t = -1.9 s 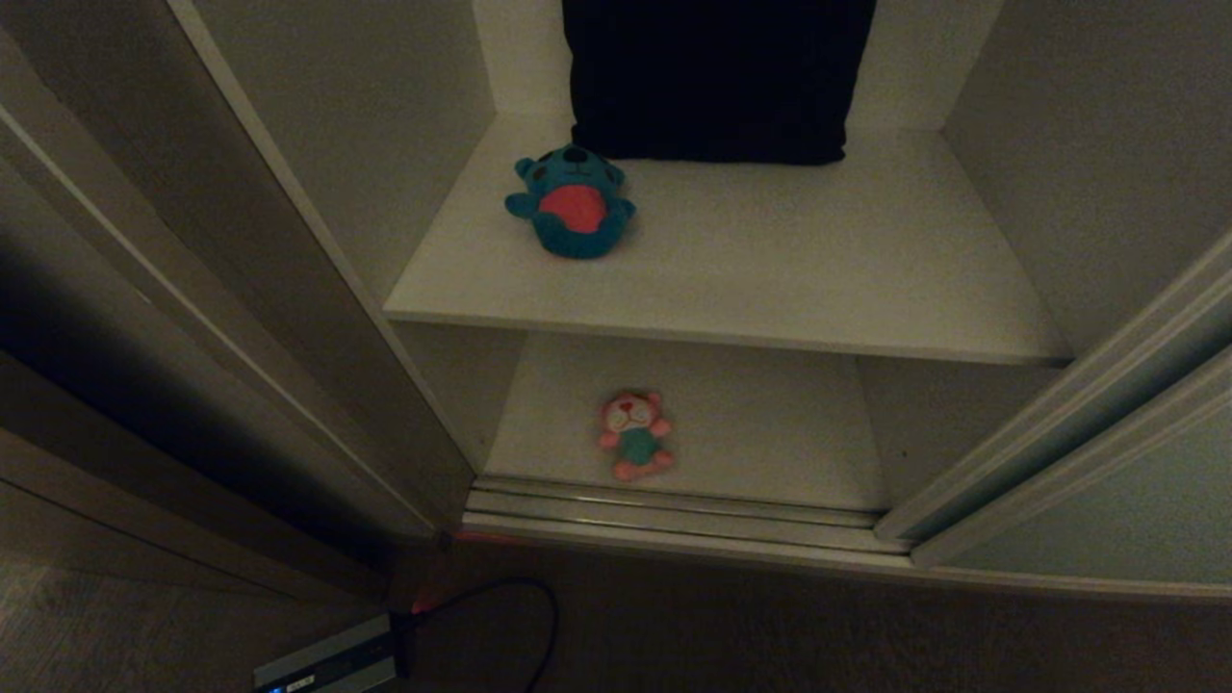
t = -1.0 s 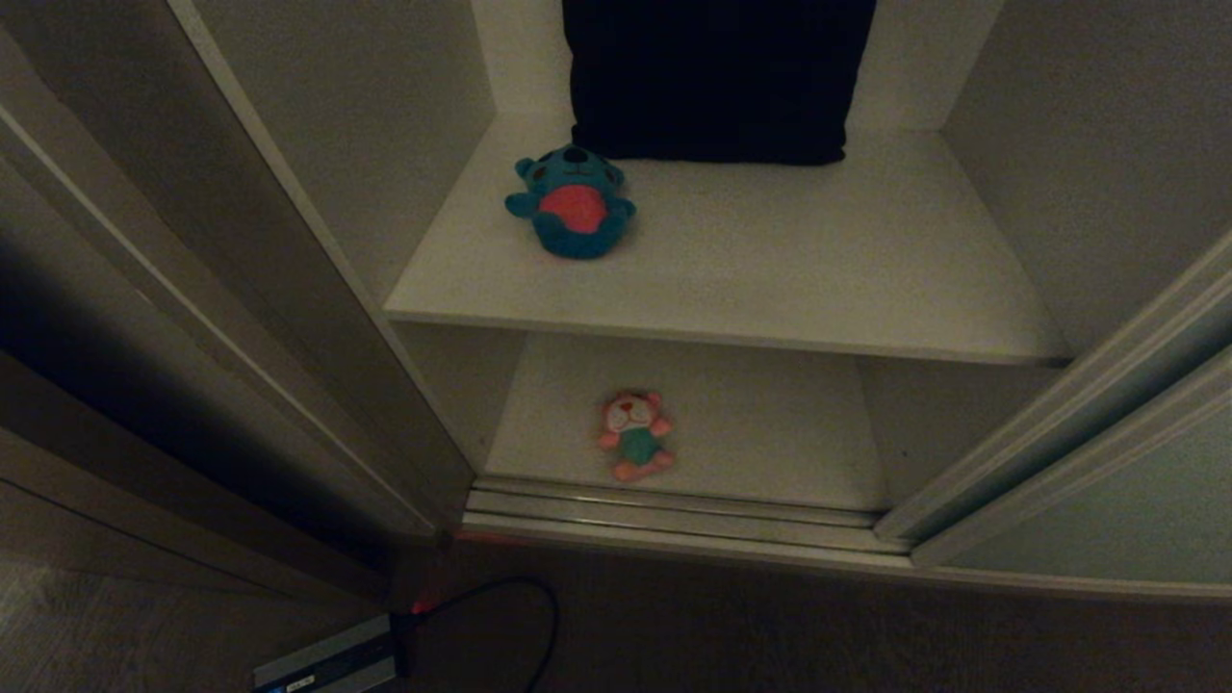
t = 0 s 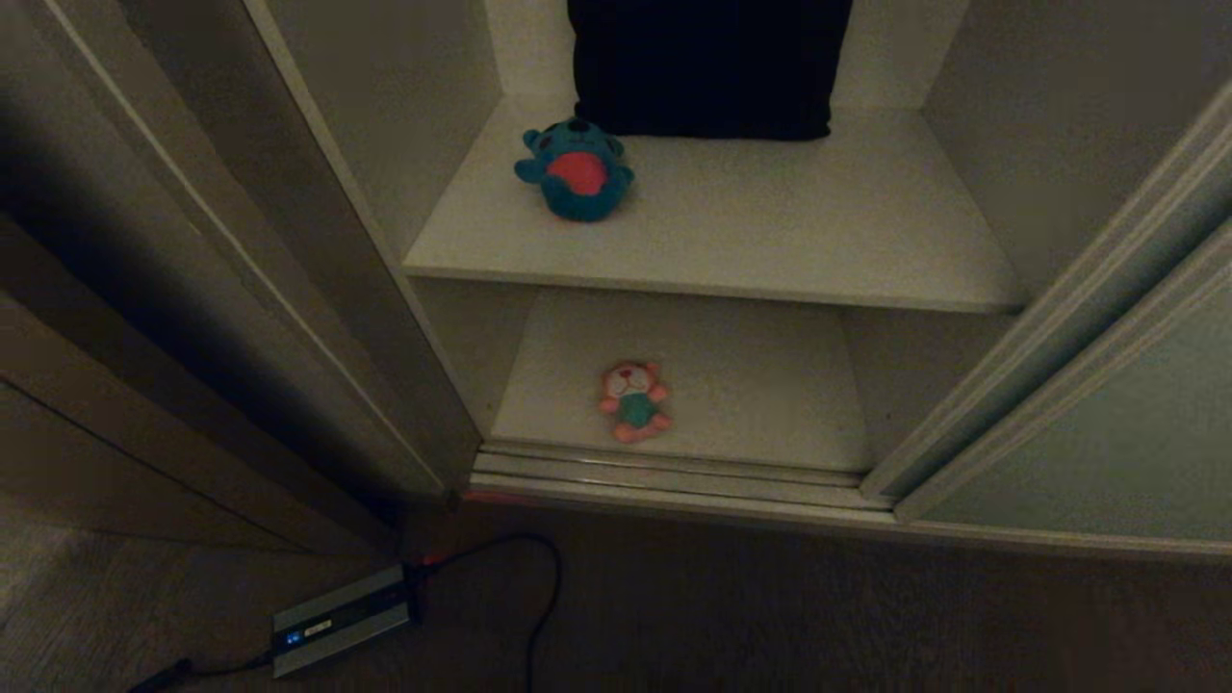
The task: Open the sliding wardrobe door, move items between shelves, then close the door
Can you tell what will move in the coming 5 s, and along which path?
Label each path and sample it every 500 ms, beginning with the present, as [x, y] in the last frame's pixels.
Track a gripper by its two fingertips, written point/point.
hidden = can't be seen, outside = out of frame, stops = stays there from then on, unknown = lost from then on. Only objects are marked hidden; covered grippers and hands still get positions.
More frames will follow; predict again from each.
pink plush toy with green shirt: [633, 398] [633, 388] [633, 375] [633, 345] [633, 311] [633, 275] [633, 235] [633, 194] [633, 184] stops
robot's left gripper: outside outside outside outside outside outside outside outside outside outside [214, 621]/[215, 622]

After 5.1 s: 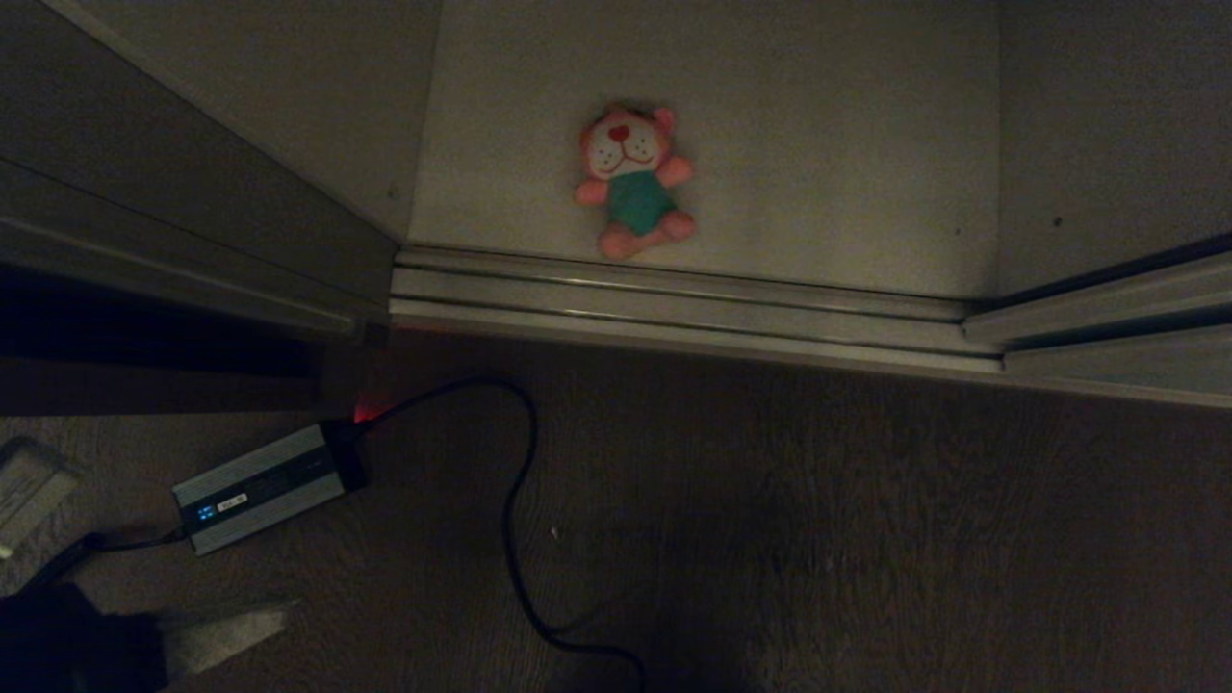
pink plush toy with green shirt: [633, 179] [633, 179] [633, 179] [633, 179] [633, 179] [633, 179] [634, 179] [637, 181] [641, 194] [611, 246] [445, 441]
robot's left gripper: [272, 587]/[273, 587] [471, 468]/[472, 468] [529, 361]/[539, 360] [543, 283]/[594, 259] [580, 279]/[641, 252] [586, 257]/[653, 232] [599, 223]/[640, 212] [621, 223]/[622, 222] [624, 220]/[625, 219] [579, 259]/[581, 258] [364, 472]/[365, 472]

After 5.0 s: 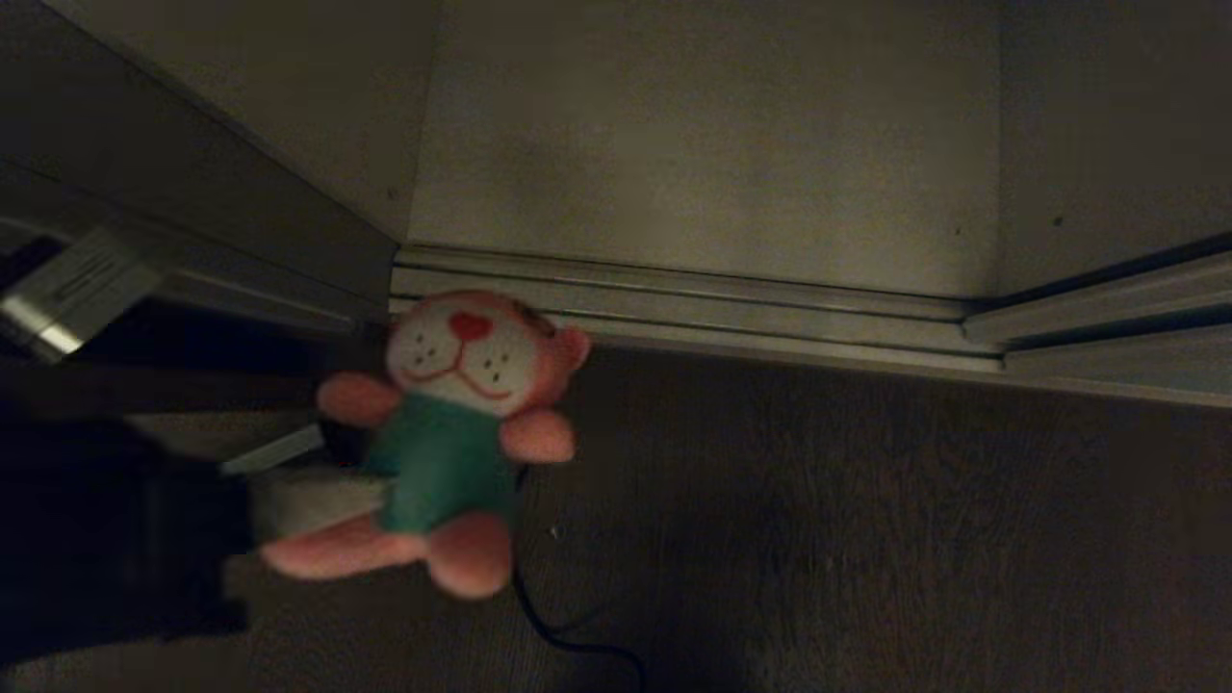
pink plush toy with green shirt: [445, 441] [194, 646] [61, 644] [38, 589] [94, 622] [131, 647] [131, 652] stops
robot's left gripper: [364, 472]/[365, 472] outside outside outside outside outside outside stops

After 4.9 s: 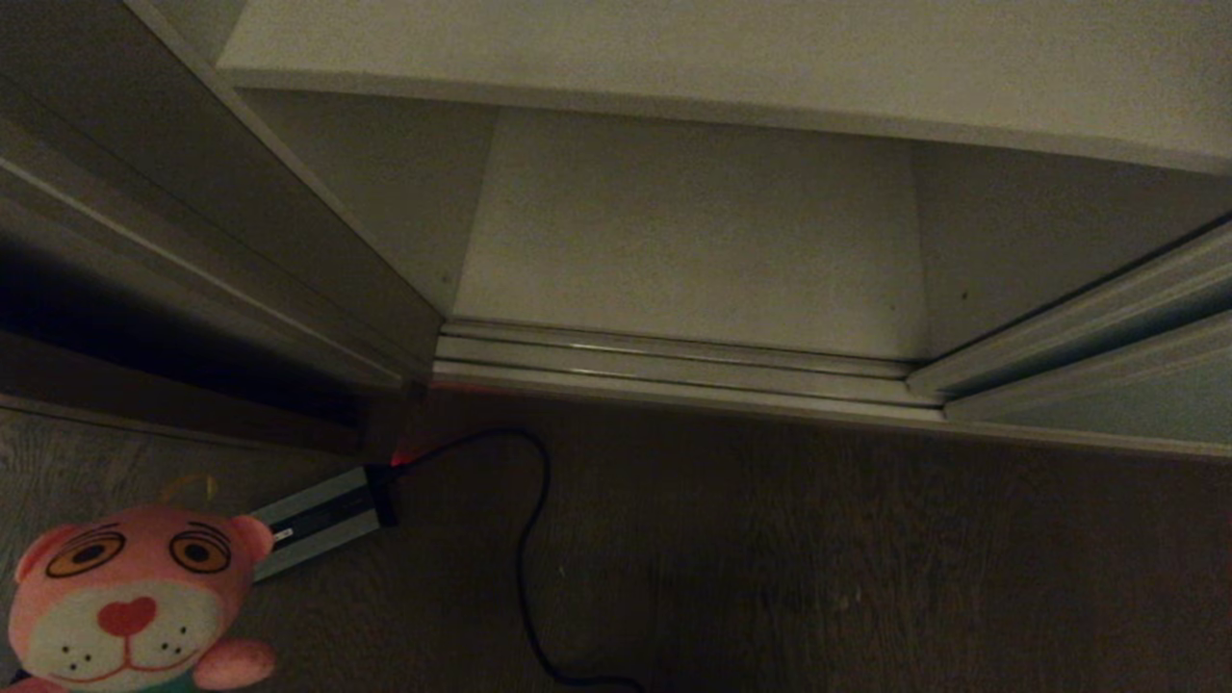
pink plush toy with green shirt: [133, 656] [133, 656] [133, 656] [133, 656] [135, 656] [138, 658] [147, 662] [88, 614] [67, 423] [114, 244] [379, 155]
robot's left gripper: outside outside outside outside outside outside outside outside outside outside [240, 151]/[240, 151]

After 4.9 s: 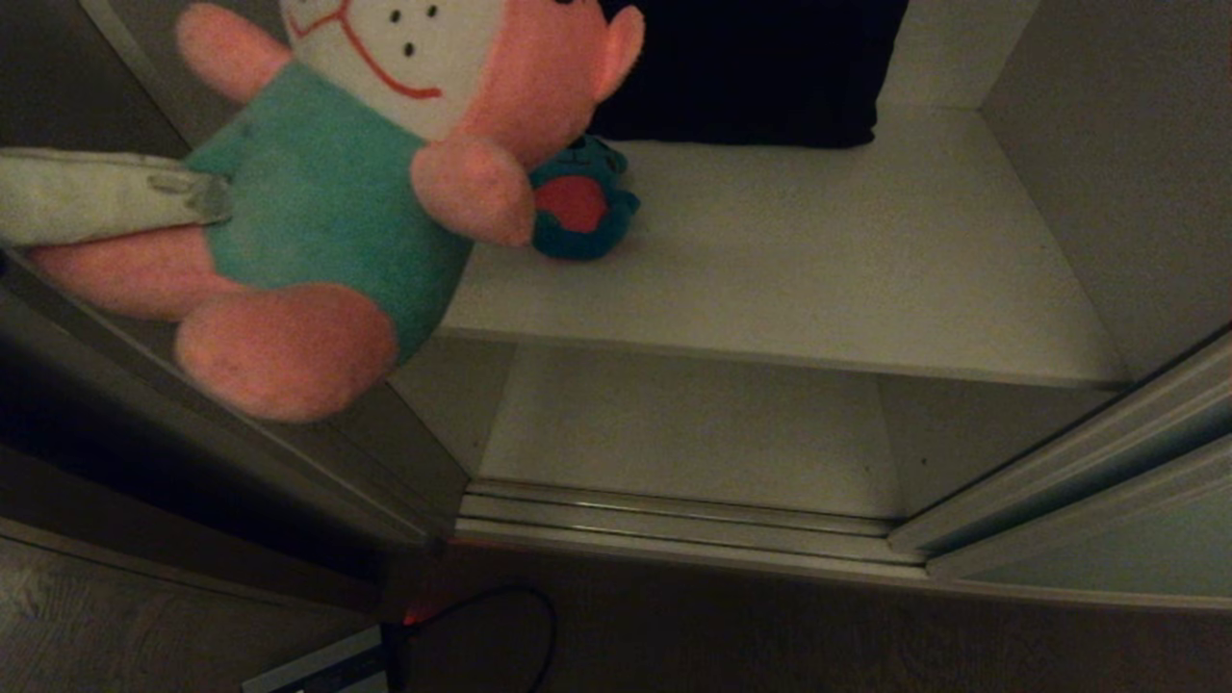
pink plush toy with green shirt: [346, 164] [592, 101] [706, 107] [725, 180] [733, 189] [727, 186] [712, 188] stops
robot's left gripper: [198, 160]/[197, 160] [485, 87]/[486, 86] [644, 113]/[646, 112] [681, 206]/[683, 206] [699, 186]/[701, 186] [700, 215]/[701, 215] [681, 212]/[722, 203] [663, 136]/[751, 107] [618, 63]/[746, 22] [545, 30]/[562, 24] [191, 307]/[192, 308]

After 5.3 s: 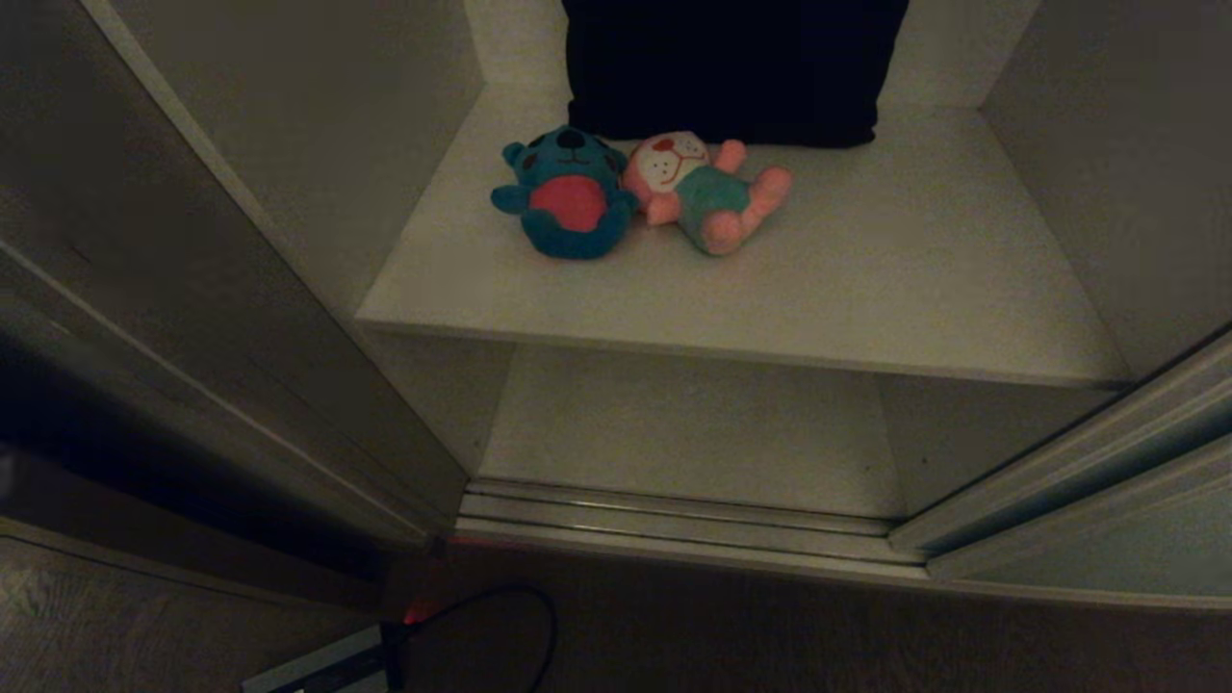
pink plush toy with green shirt: [705, 189] [705, 189] [705, 189] [705, 189] [705, 189] [705, 189] [702, 179] [699, 163] [695, 148] [693, 159] [691, 170]

